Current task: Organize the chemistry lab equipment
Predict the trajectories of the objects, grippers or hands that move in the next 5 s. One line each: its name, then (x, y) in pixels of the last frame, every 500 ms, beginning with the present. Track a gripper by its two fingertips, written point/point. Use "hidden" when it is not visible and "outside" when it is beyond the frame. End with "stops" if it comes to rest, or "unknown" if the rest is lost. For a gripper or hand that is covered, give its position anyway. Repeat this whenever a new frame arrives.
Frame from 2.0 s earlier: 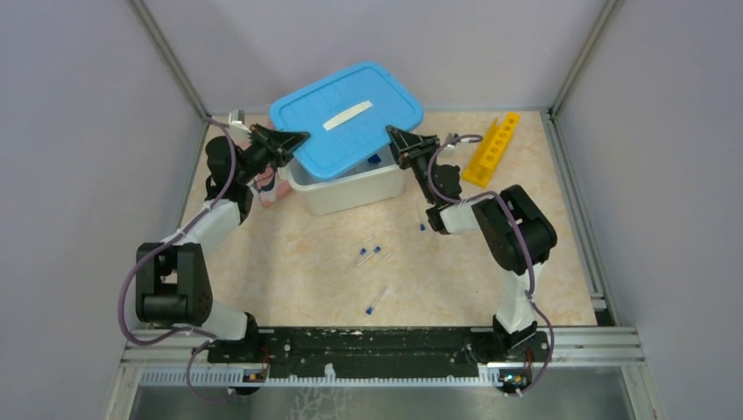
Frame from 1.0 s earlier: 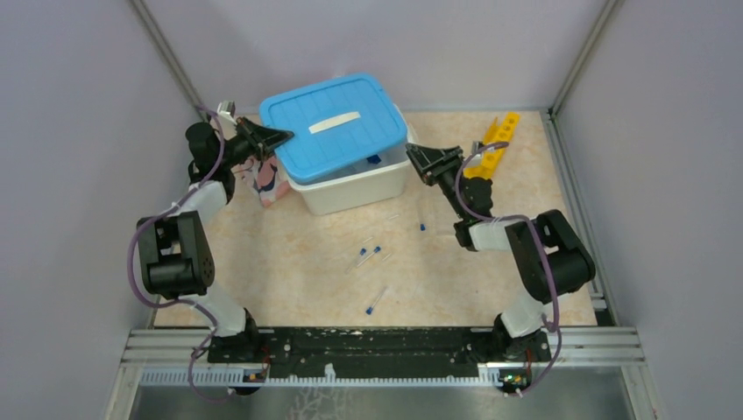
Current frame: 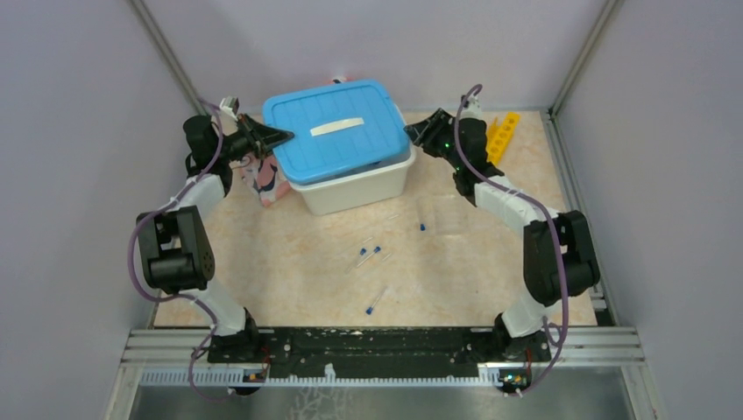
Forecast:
robot's left gripper: (294, 136)/(294, 135) (296, 139)/(296, 138) (301, 141)/(301, 141) (302, 146)/(302, 143) (296, 146)/(298, 137) (286, 146)/(289, 135) (273, 149)/(279, 137) (273, 161)/(281, 148) (279, 163)/(285, 154) (282, 155)/(285, 151) (288, 155)/(296, 147)
robot's right gripper: (407, 127)/(417, 133) (403, 133)/(413, 137) (401, 134)/(412, 139) (401, 136)/(410, 140) (397, 131)/(405, 134) (395, 129)/(404, 133) (395, 129)/(403, 132) (394, 130)/(402, 132) (388, 132)/(397, 134) (389, 131)/(398, 133) (396, 136)/(406, 138)

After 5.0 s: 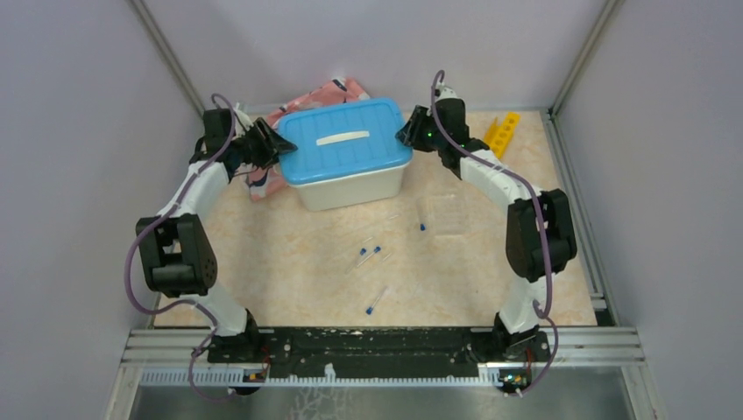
robot's left gripper: (288, 155)/(297, 147) (290, 154)/(298, 147) (291, 154)/(299, 146) (292, 154)/(298, 149) (292, 156)/(298, 150) (292, 158)/(297, 153) (287, 155)/(299, 143) (275, 148)/(290, 134) (261, 152)/(276, 136) (275, 158)/(287, 143) (281, 159)/(291, 145)
robot's right gripper: (396, 136)/(406, 138) (399, 140)/(409, 142) (401, 143)/(409, 145) (402, 142)/(410, 145) (402, 142)/(410, 144) (403, 142)/(412, 144) (404, 142)/(419, 146) (408, 141)/(426, 146) (412, 136)/(432, 142) (402, 138)/(421, 145) (398, 136)/(415, 144)

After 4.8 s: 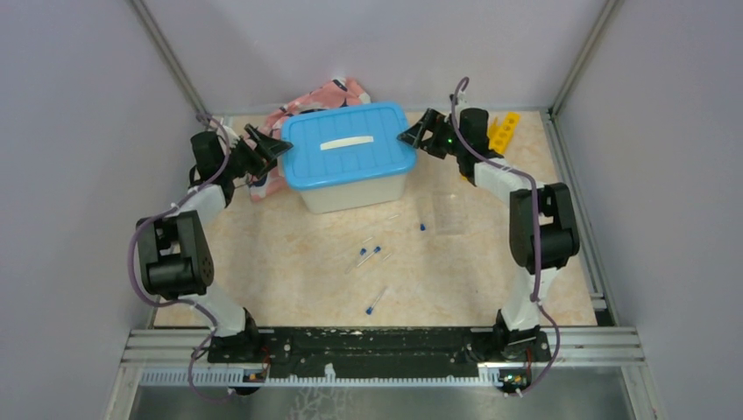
blue bin lid: (348, 145) (348, 145) (349, 146) (351, 144) (354, 142) (353, 143) (354, 143) (353, 138) (354, 128) (367, 124) (384, 123)
white plastic bin: (351, 161) (351, 161) (351, 162) (353, 161) (355, 158) (354, 159) (355, 159) (354, 153) (356, 144) (368, 140) (384, 139)
robot's left gripper: (279, 159)/(290, 145) (284, 158)/(292, 144) (285, 156)/(291, 146) (288, 153)/(294, 143) (291, 145)/(306, 138) (288, 144)/(302, 141) (289, 142)/(296, 141) (289, 137)/(296, 136) (294, 117)/(301, 117) (319, 116)/(325, 116) (327, 113)/(334, 113)
robot's right gripper: (399, 137)/(417, 144) (395, 138)/(413, 146) (399, 138)/(411, 144) (403, 135)/(414, 138) (404, 132)/(416, 134) (404, 132)/(415, 132) (406, 131)/(414, 130) (406, 130)/(414, 128) (407, 118)/(414, 116) (430, 122)/(437, 121) (438, 118)/(445, 117)

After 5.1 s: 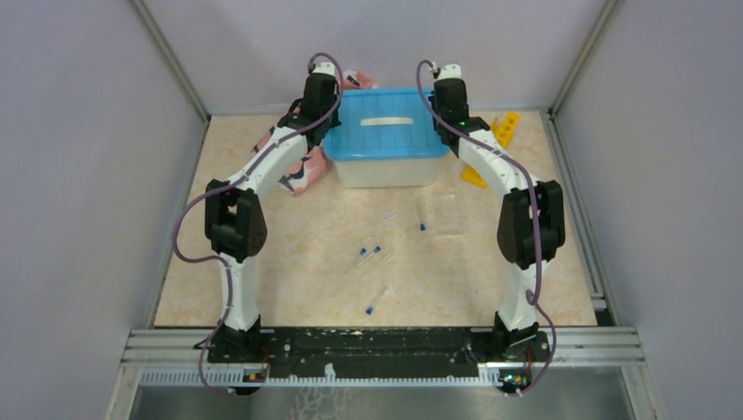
pink patterned cloth: (315, 131) (313, 132) (311, 131) (311, 131) (311, 131) (310, 131) (301, 130) (276, 134) (255, 138) stops
robot's left gripper: (329, 114)/(335, 114) (367, 112)/(367, 112) (378, 111)/(378, 111) (353, 107)/(370, 109) (281, 118)/(301, 108) (302, 146)/(316, 131) (309, 145)/(309, 145) (263, 155)/(263, 155) (240, 159)/(240, 159) (225, 164)/(225, 164) (220, 170)/(230, 152)
robot's right gripper: (439, 118)/(446, 117) (438, 115)/(442, 115) (435, 107)/(436, 107) (435, 106)/(443, 105) (424, 95)/(437, 92) (383, 112)/(394, 107) (376, 116)/(387, 111) (393, 107)/(404, 105) (400, 101)/(411, 99) (408, 96)/(419, 95) (407, 97)/(423, 95)

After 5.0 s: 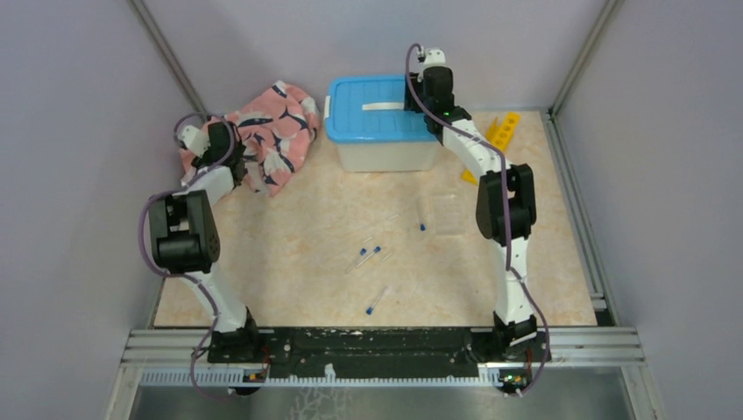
robot's left gripper: (221, 166)/(231, 148) (251, 134)/(270, 118) (285, 114)/(311, 110) (338, 122)/(364, 130) (370, 168)/(391, 179) (366, 205)/(385, 215) (357, 204)/(377, 209) (353, 211)/(374, 214) stops
robot's right gripper: (407, 97)/(424, 95) (404, 94)/(430, 91) (419, 84)/(455, 82) (472, 101)/(497, 110) (458, 161)/(485, 166) (433, 176)/(459, 176) (419, 199)/(431, 197) (415, 218)/(426, 215) (414, 224)/(425, 221) stops

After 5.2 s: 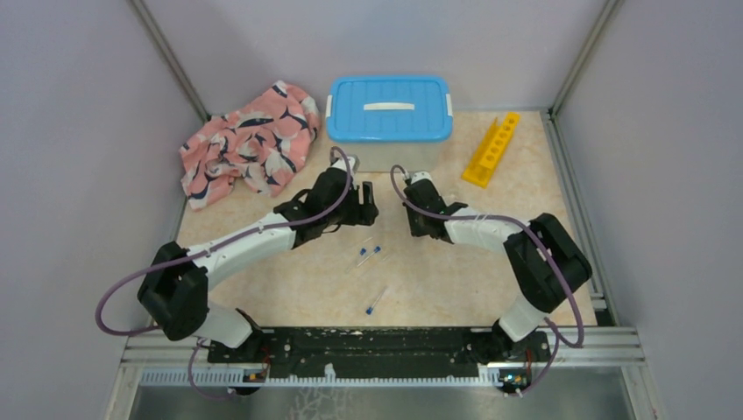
blue-capped test tube: hidden hidden (381, 222) (375, 225) (372, 226) (370, 226) (370, 226) (370, 225) (377, 200) (378, 188) (376, 187)
robot's left gripper: (352, 208)/(376, 210) (355, 201)/(371, 195) (366, 211)/(377, 204) (369, 219)/(376, 213) (370, 224)/(374, 220) (371, 223)/(372, 222) (371, 224)/(373, 222) (371, 222)/(372, 221) (376, 197)/(376, 195) (377, 184)/(377, 182) (376, 183)/(376, 181)
robot's right gripper: (414, 227)/(418, 226) (391, 226)/(394, 225) (383, 230)/(386, 228) (378, 234)/(381, 232) (374, 233)/(377, 231) (374, 234)/(377, 232) (374, 234)/(377, 232) (369, 236)/(382, 226) (380, 216)/(397, 207) (392, 190)/(403, 189) (385, 189)/(392, 190)

